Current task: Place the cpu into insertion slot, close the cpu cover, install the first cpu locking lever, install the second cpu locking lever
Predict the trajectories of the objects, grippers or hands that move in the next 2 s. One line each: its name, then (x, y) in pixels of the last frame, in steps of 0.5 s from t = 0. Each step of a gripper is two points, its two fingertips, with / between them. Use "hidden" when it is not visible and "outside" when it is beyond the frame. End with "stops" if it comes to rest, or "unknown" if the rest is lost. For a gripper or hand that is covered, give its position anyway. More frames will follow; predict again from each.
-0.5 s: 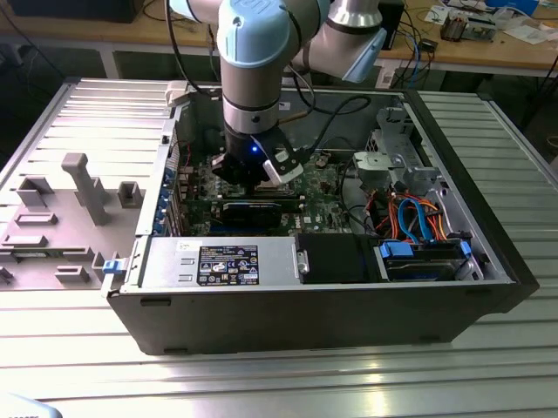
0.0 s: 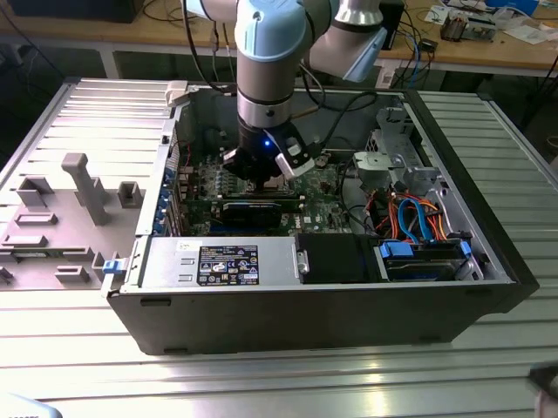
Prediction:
gripper: (260, 189)/(260, 189) (265, 188)/(264, 188) (265, 185)/(265, 185) (265, 183)/(265, 183) (266, 177)/(266, 177)

